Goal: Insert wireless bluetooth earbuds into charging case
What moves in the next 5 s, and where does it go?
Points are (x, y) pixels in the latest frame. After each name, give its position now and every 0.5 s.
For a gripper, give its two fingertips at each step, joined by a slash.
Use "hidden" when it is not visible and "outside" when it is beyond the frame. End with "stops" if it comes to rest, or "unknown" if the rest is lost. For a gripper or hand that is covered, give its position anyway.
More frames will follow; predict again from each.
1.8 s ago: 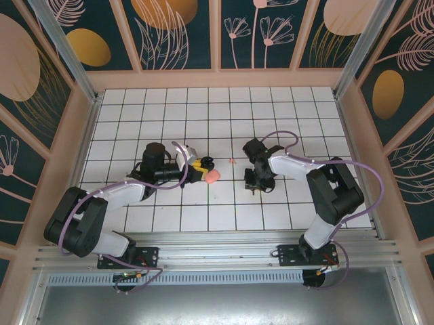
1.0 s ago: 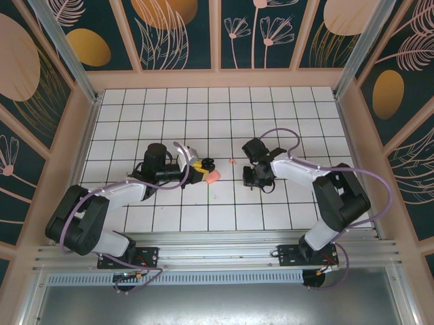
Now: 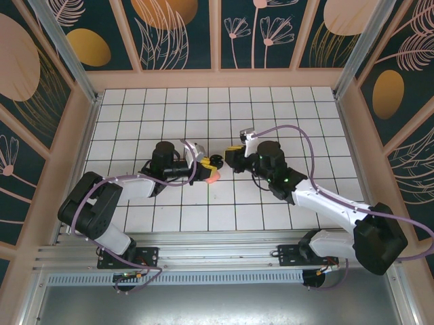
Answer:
robot's right gripper: (224, 151)/(227, 149) (214, 155)/(217, 153) (212, 156)/(215, 154) (212, 157)/(215, 155) (223, 155)/(226, 153) (241, 179)/(244, 179) (248, 190)/(253, 190) (247, 192)/(254, 191) (247, 193)/(253, 193) (249, 194)/(253, 194) (246, 187)/(250, 186)

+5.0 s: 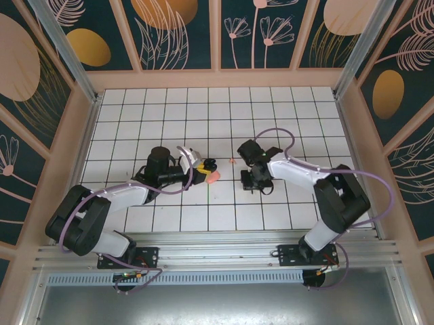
robot's right gripper: (247, 187)/(251, 187) (223, 157)/(226, 156) (211, 154)/(214, 152) (209, 156)/(212, 154) (208, 157)/(210, 155) (207, 161)/(210, 159) (205, 164)/(211, 158) (213, 155)/(220, 150) (254, 164)/(262, 164) (260, 160)/(267, 161) (260, 159)/(267, 160)

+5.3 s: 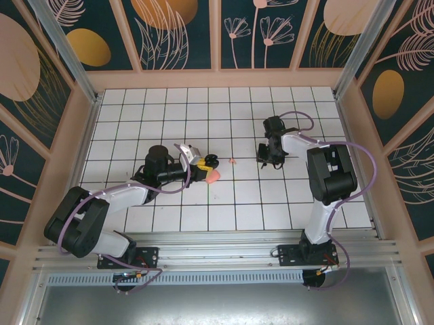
black round charging case: (211, 161) (211, 161) (211, 162) (211, 162) (213, 161) (216, 158) (217, 156) stops
robot's left gripper: (210, 164)/(212, 168) (210, 165)/(212, 168) (210, 165)/(212, 168) (210, 165)/(212, 168) (213, 163)/(215, 166) (216, 161)/(218, 164) (218, 159)/(219, 162) (218, 159)/(219, 162) (218, 158)/(220, 161) stops
robot's right gripper: (260, 160)/(267, 160) (260, 161)/(267, 161) (262, 162)/(267, 162) (261, 160)/(265, 160) (248, 153)/(252, 153) (231, 149)/(235, 149) (223, 150)/(226, 150) (222, 150)/(226, 150) (221, 147)/(225, 146) (220, 148)/(223, 147) (216, 149)/(224, 146)

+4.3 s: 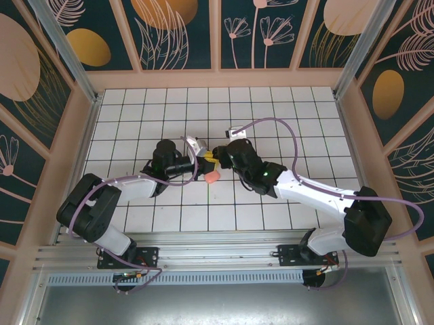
black round charging case: (218, 153) (218, 153) (219, 153) (220, 154) (220, 154) (221, 154) (241, 149) (265, 158) (268, 165) (266, 169) (266, 169)
robot's left gripper: (218, 157)/(220, 160) (218, 156)/(220, 159) (218, 154)/(219, 157) (219, 157)/(220, 160) (219, 157)/(220, 161) (219, 157)/(220, 160) (239, 151)/(241, 152) (267, 161)/(270, 161) (265, 169)/(269, 169) (258, 169)/(267, 169) (236, 155)/(248, 155)
robot's right gripper: (221, 147)/(225, 146) (219, 148)/(224, 147) (217, 145)/(228, 142) (225, 144)/(234, 141) (216, 151)/(222, 147) (229, 141)/(235, 138) (264, 143)/(274, 146) (278, 150)/(288, 155) (284, 152)/(294, 156) (283, 152)/(293, 157) (272, 153)/(282, 157)

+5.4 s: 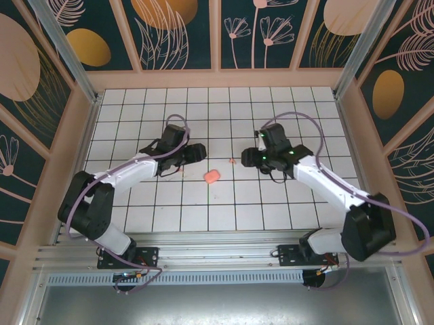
pink charging case: (212, 177) (212, 177) (212, 177) (213, 176) (215, 176) hidden (198, 147) (194, 149) (193, 150) (195, 149) (199, 149)
robot's left gripper: (190, 155)/(204, 152) (161, 157)/(174, 151) (159, 159)/(171, 153) (159, 159)/(172, 152) (159, 157)/(171, 151) (164, 144)/(174, 145) (179, 148)/(188, 156) (185, 148)/(193, 157) (188, 148)/(195, 156) (190, 148)/(193, 152) (197, 150)/(199, 153)
robot's right gripper: (244, 158)/(256, 157) (210, 170)/(224, 162) (204, 177)/(218, 167) (205, 180)/(218, 170) (207, 179)/(217, 173) (204, 155)/(215, 153) (197, 144)/(205, 145) (189, 146)/(196, 147) (186, 148)/(192, 148) (186, 146)/(194, 146) (211, 143)/(220, 135)

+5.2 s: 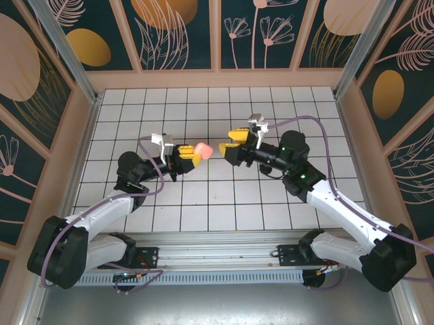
pink charging case: (203, 151) (207, 157) (207, 157) (210, 161) (214, 164) (212, 169) (209, 170) (209, 169) (210, 167) stops
robot's left gripper: (200, 151)/(201, 154) (204, 156)/(204, 161) (203, 156)/(204, 161) (204, 152)/(205, 164) (204, 155)/(208, 168) (205, 162)/(209, 176) (208, 168)/(210, 178) (209, 170)/(210, 175) stops
robot's right gripper: (220, 146)/(228, 134) (217, 161)/(218, 144) (214, 166)/(212, 155) (214, 163)/(213, 159) (224, 162)/(225, 157) (218, 172)/(217, 168) (215, 172)/(214, 167) (215, 174)/(213, 164) (217, 168)/(215, 157) (217, 160)/(216, 149) (220, 159)/(221, 148)

